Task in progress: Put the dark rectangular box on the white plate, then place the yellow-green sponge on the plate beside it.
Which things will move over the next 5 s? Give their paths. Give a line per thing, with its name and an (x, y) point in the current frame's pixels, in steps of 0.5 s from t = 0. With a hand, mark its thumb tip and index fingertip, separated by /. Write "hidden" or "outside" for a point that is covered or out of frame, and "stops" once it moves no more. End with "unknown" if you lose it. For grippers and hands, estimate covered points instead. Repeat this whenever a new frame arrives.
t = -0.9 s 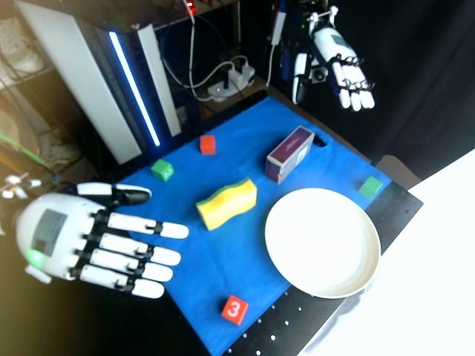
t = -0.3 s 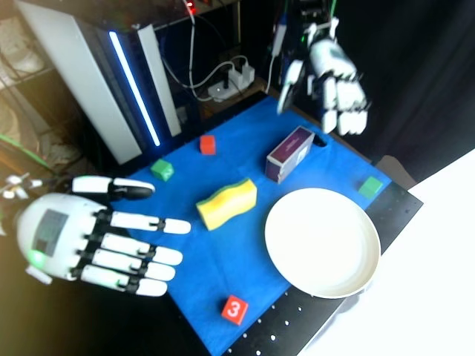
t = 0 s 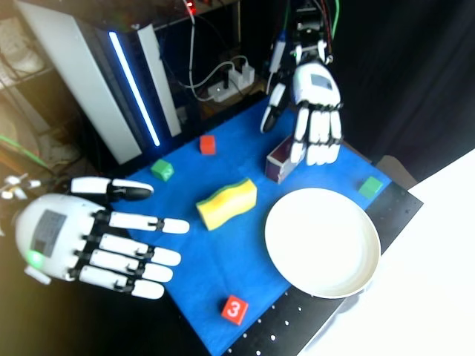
dark purple rectangular box: (290, 154) (294, 150) (335, 188) (335, 202) (336, 215) (336, 215) (336, 215) (336, 215) (336, 215) (338, 222) (335, 231)
yellow-green sponge: (227, 204) (227, 204) (227, 204) (227, 204) (227, 204) (227, 204) (226, 202) (229, 195) (266, 184) (298, 200) (308, 208)
left robot hand: (152, 191)/(189, 227) (154, 191)/(189, 228) (157, 193)/(191, 231) (161, 187)/(198, 222) (166, 181)/(204, 214) (186, 169)/(232, 193) (212, 184)/(255, 203) (220, 187)/(251, 201) (258, 174)/(298, 190) (275, 168)/(346, 180) (265, 143)/(353, 145)
right robot hand: (263, 131)/(295, 162) (282, 136)/(290, 157) (319, 175)/(347, 195) (309, 157)/(357, 174) (299, 139)/(367, 153) (281, 105)/(341, 103) (281, 98)/(348, 91) (279, 100)/(343, 95) (282, 101)/(346, 95) (283, 102)/(346, 97) (285, 98)/(348, 90)

